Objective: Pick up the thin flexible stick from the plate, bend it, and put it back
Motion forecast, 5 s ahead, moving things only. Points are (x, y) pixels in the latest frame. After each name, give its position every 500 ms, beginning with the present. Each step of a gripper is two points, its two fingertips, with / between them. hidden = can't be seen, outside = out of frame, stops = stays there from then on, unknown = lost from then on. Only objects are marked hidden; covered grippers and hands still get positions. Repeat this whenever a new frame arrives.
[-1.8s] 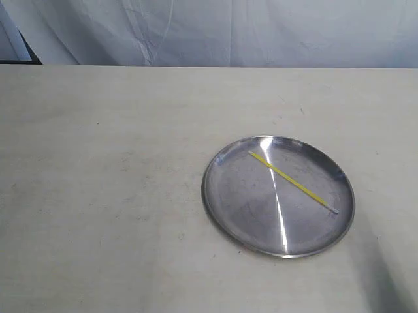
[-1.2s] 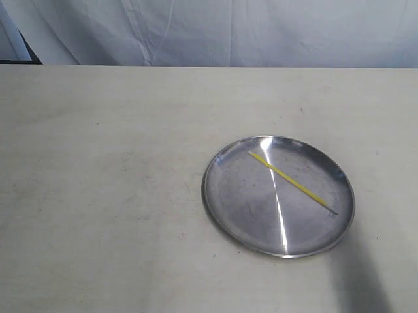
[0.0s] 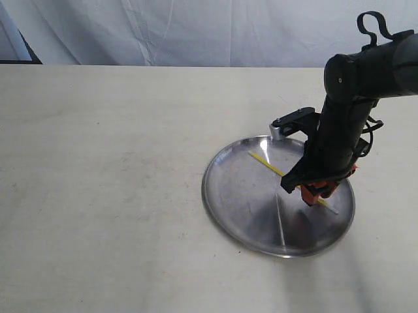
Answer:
thin yellow flexible stick: (293, 182) (293, 182) (286, 170) (277, 154) (268, 139) (255, 129) (236, 130) (189, 150) (147, 151) (125, 137) (109, 151)
robot's left gripper: outside outside outside outside outside outside outside (10, 49)/(12, 46) (76, 95)/(95, 67) (78, 97)/(97, 69) (85, 88)/(90, 82)
robot's right gripper: (307, 205)/(324, 195) (318, 206)/(335, 195) (321, 205)/(325, 203) (321, 200)/(323, 199) (298, 173)/(300, 172) (271, 161)/(273, 160) (252, 164)/(254, 164) (194, 209)/(195, 208) (171, 199)/(173, 198) (143, 185)/(145, 184) (124, 203)/(125, 202)

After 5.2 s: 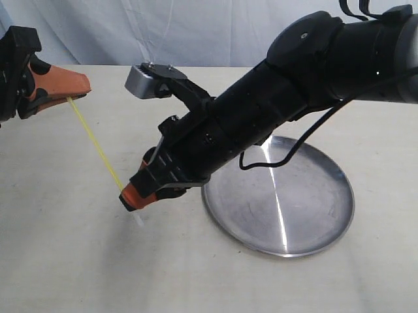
thin yellow flexible stick: (103, 156) (102, 156) (102, 156) (103, 150) (113, 115) (118, 90) (113, 84) (111, 84) (111, 83) (119, 88) (124, 91)
robot's left gripper: (87, 86)/(88, 84) (86, 86)/(87, 84) (86, 85)/(87, 84) (84, 82)/(85, 81) (77, 71)/(78, 70) (94, 78)/(96, 77) (95, 82)/(96, 81) (95, 86)/(96, 85) (94, 89)/(95, 88) (117, 97)/(118, 96) (124, 97)/(125, 97)
robot's right gripper: (124, 203)/(125, 202) (104, 199)/(130, 185) (99, 198)/(117, 188) (101, 183)/(104, 182) (114, 146)/(117, 145) (121, 119)/(124, 119) (118, 108)/(121, 108) (116, 107)/(119, 107) (109, 105)/(112, 105) (112, 90)/(115, 90) (123, 94)/(125, 93)

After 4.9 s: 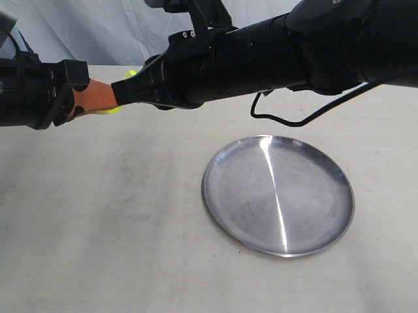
thin yellow flexible stick: (123, 92) (128, 87) (136, 86) (140, 87) (142, 87) (147, 95) (149, 104) (159, 107) (166, 109) (173, 111) (181, 113)
robot's left gripper: (123, 99)/(124, 98) (130, 90)/(131, 89) (133, 87)/(134, 86) (147, 94)/(148, 93) (145, 104)/(146, 104) (143, 110)/(144, 111) (152, 125)/(152, 126) (171, 131)/(171, 133) (182, 133)/(182, 135) (184, 140)/(184, 141) (189, 145)/(190, 146)
robot's right gripper: (123, 94)/(125, 94) (127, 86)/(130, 85) (139, 81)/(141, 80) (144, 71)/(147, 71) (145, 76)/(148, 76) (161, 87)/(163, 87) (160, 86)/(162, 88) (176, 89)/(178, 91) (178, 86)/(180, 88) (180, 88)/(182, 90) (198, 97)/(200, 99)

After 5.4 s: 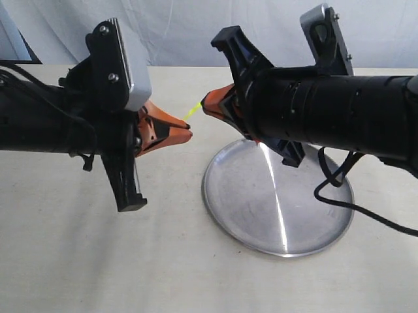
thin yellow flexible stick: (188, 115) (190, 125) (192, 134) (185, 142) (182, 130) (182, 137) (195, 133) (204, 125) (212, 115) (212, 121) (210, 129)
robot's left gripper: (189, 136)/(190, 137) (192, 122)/(192, 123) (193, 111)/(194, 112) (192, 110)/(193, 111) (175, 92)/(176, 93) (168, 90)/(170, 90) (205, 82)/(206, 82) (213, 86)/(214, 86) (219, 89)/(220, 89) (221, 90)/(222, 90) (223, 90)/(225, 90)
robot's right gripper: (208, 97)/(209, 99) (221, 128)/(222, 130) (201, 150)/(202, 151) (182, 166)/(183, 167) (179, 158)/(180, 158) (177, 169)/(179, 167) (199, 162)/(201, 159) (208, 146)/(209, 144) (217, 130)/(219, 128) (210, 141)/(211, 139) (205, 152)/(206, 150)

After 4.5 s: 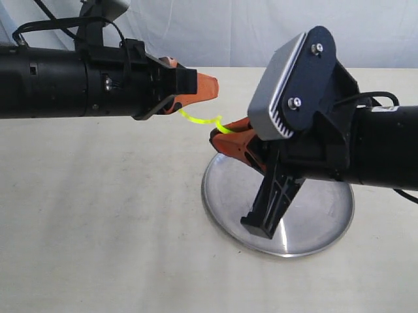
thin yellow flexible stick: (212, 121) (210, 129) (216, 129) (223, 131) (229, 139) (229, 145) (224, 145) (219, 139) (216, 130) (225, 111) (249, 119)
robot's left gripper: (221, 90)/(222, 90) (223, 90)/(225, 90) (231, 96)/(232, 96) (236, 91)/(237, 90) (238, 91)/(240, 91) (250, 98)/(251, 97) (251, 99)/(252, 99) (249, 98)/(250, 98) (216, 95)/(217, 95) (198, 89)/(203, 86) (176, 87)/(199, 75)
robot's right gripper: (210, 141)/(211, 139) (205, 152)/(206, 150) (211, 146)/(212, 143) (222, 153)/(222, 151) (234, 157)/(234, 155) (235, 162)/(234, 160) (233, 152)/(233, 150) (231, 142)/(231, 140) (229, 126)/(230, 124) (240, 114)/(240, 113) (266, 124)/(267, 122)

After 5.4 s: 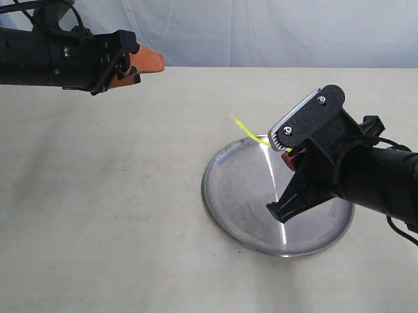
thin yellow flexible stick: (278, 147) (283, 171) (288, 196) (290, 200) stops
robot's left gripper: (145, 77)/(167, 63) (148, 79)/(170, 66) (150, 82)/(171, 70) (150, 84)/(171, 73) (155, 79)/(156, 79) (83, 6)/(83, 6) outside stops
robot's right gripper: (286, 157)/(287, 155) (292, 188)/(293, 187) (287, 201)/(312, 177) (310, 154)/(346, 130) (351, 79)/(352, 79) (349, 103)/(350, 103) (349, 111)/(350, 111) outside outside outside outside

